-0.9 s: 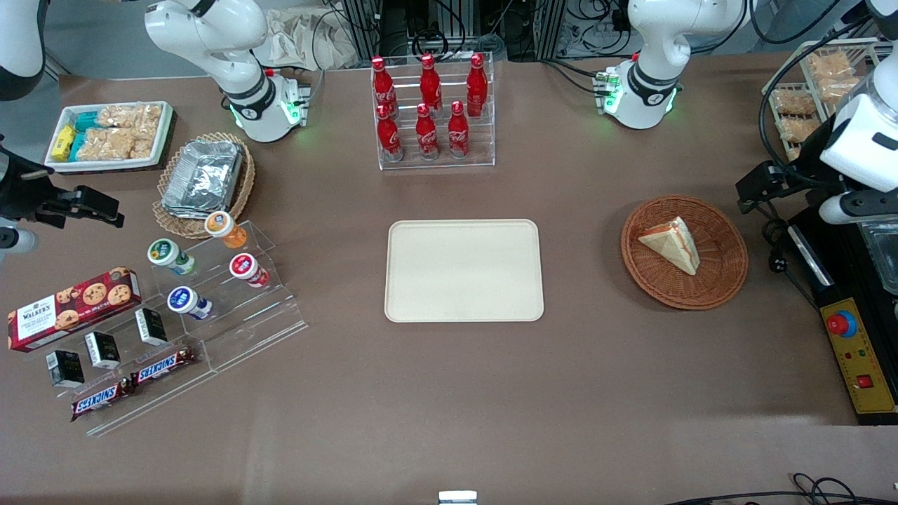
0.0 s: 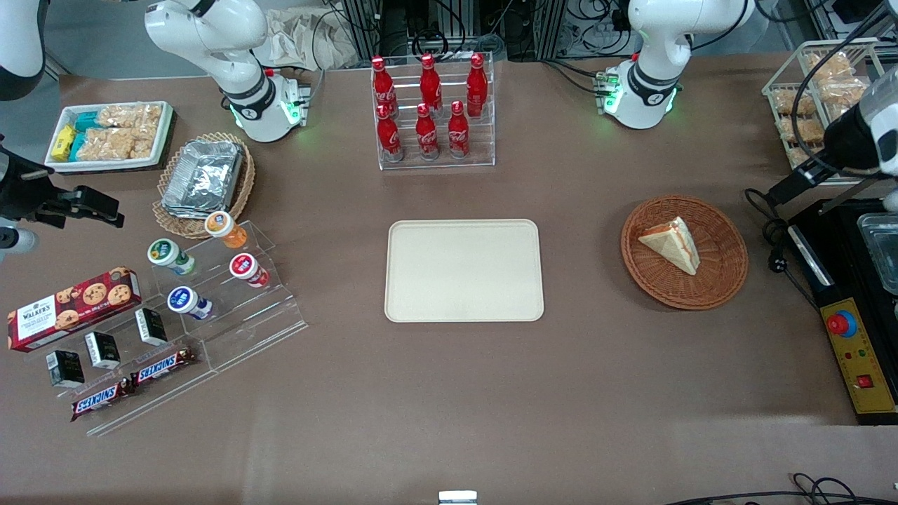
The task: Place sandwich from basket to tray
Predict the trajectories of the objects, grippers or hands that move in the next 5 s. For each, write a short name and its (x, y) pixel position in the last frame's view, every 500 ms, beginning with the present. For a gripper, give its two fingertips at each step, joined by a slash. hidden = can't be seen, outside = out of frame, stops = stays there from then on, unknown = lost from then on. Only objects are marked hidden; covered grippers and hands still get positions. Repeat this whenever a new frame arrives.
triangular sandwich: (672, 244) (672, 244) (672, 244) (672, 244) (672, 245) (673, 248) (675, 251) (658, 246) (633, 236) (594, 243) (543, 265)
right gripper: (772, 201)/(768, 194) (755, 190)/(747, 183) (729, 217)/(721, 210) (702, 240)/(694, 233) (679, 254)/(671, 246) (677, 258)/(669, 248) (675, 261)/(668, 250) (661, 250)/(649, 242) (642, 233)/(621, 228) (605, 239)/(581, 237) (554, 267)/(531, 265)

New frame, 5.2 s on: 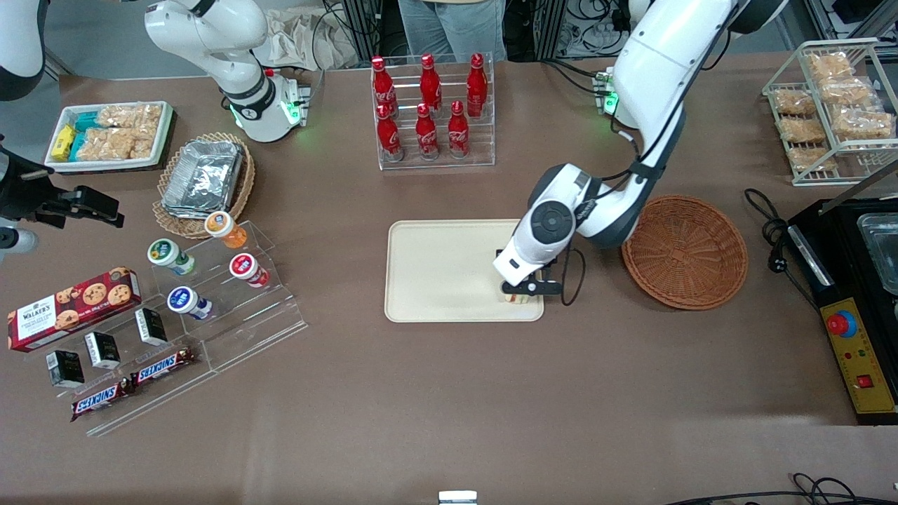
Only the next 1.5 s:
right gripper: (530, 279)/(508, 278) (577, 277)/(551, 274) (624, 275)/(593, 270) (659, 274)/(626, 267)

